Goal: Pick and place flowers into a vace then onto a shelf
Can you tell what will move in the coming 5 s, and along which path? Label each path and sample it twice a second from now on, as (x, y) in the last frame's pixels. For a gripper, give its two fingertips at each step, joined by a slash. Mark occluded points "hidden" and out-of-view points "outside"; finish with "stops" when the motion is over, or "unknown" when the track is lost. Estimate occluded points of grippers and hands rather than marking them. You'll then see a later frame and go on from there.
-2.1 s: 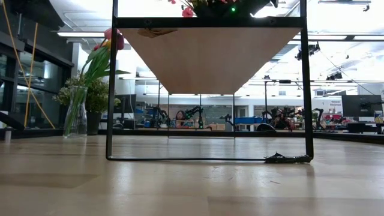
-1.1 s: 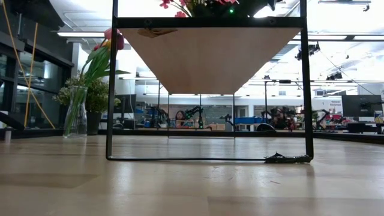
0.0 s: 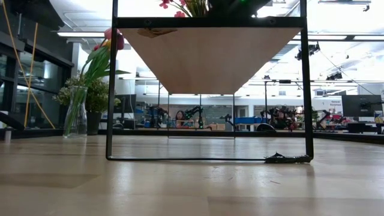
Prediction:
robot's left gripper: (59, 30)/(64, 27) (59, 30)/(64, 27) (60, 30)/(64, 25) (55, 38)/(60, 29) (54, 78)/(65, 73) (61, 78)/(72, 74) (58, 80)/(73, 73) (64, 76)/(80, 70) (65, 84)/(82, 83) (64, 84)/(85, 85) (57, 92)/(80, 93)
robot's right gripper: (199, 38)/(209, 47) (207, 34)/(216, 45) (217, 25)/(224, 40) (231, 12)/(238, 37) outside/(244, 20) outside/(242, 6) stops

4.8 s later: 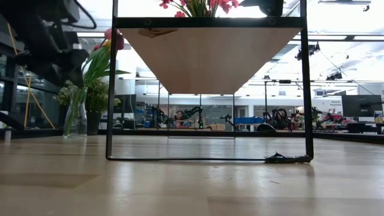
glass vase with tulips: (86, 88) (86, 88) (86, 88) (86, 88) (86, 88) (84, 88) (83, 88) (85, 89) (85, 88) (83, 62) (81, 36)
robot's left gripper: (63, 84)/(84, 85) (61, 93)/(85, 94) (63, 90)/(87, 91) (64, 86)/(88, 87) (69, 90)/(93, 93) (60, 93)/(87, 97) (66, 102)/(91, 107) (77, 103)/(89, 104) (78, 103)/(91, 104) (85, 77)/(96, 74) (92, 47)/(99, 39)
robot's right gripper: outside/(240, 4) outside/(241, 2) outside outside outside outside outside outside outside outside outside

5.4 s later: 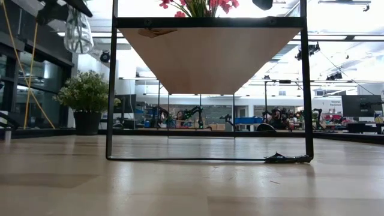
glass vase with tulips: (79, 15) (83, 4) (95, 1) hidden hidden hidden (201, 0) (206, 1) (204, 2) (207, 3) (209, 3)
robot's left gripper: (86, 28)/(91, 18) (87, 9)/outside outside outside outside outside outside outside (208, 9)/outside (211, 11)/outside (209, 15)/outside

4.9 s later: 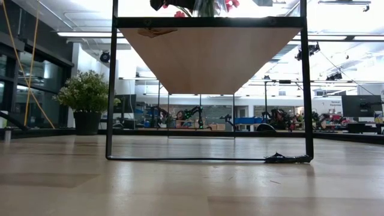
glass vase with tulips: (209, 3) (209, 3) (208, 3) (204, 3) (203, 3) (197, 3) (196, 3) (195, 3) (194, 3) (192, 3) (190, 3)
robot's left gripper: (210, 14)/outside (209, 15)/outside (205, 19)/outside (198, 12)/outside (191, 19)/outside (179, 16)/outside (178, 16)/outside (174, 12)/outside (173, 12)/outside (170, 7)/outside (168, 4)/outside

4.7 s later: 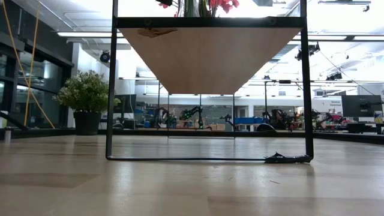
robot's left gripper: (169, 5)/outside (165, 3)/outside (161, 4)/outside (151, 4)/outside (127, 4)/outside outside (74, 2)/outside (60, 25)/(63, 3) (65, 39)/(64, 14) (76, 45)/(67, 16) (83, 65)/(77, 40)

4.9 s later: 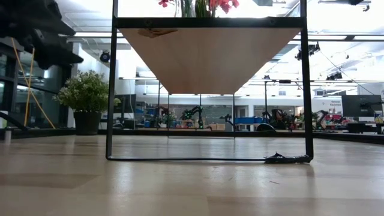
robot's left gripper: (82, 60)/(74, 33) (88, 68)/(86, 45) (93, 69)/(93, 49) (94, 65)/(94, 44) (97, 69)/(99, 50) (95, 80)/(99, 63) (93, 82)/(100, 70) (94, 80)/(102, 66) (93, 69)/(97, 53) (94, 67)/(95, 49) (94, 67)/(95, 49)
robot's right gripper: outside outside outside outside outside outside/(313, 11) (325, 12)/(304, 31) (330, 10)/(307, 28) (338, 3)/(311, 21) (338, 1)/(311, 20) outside/(311, 23)

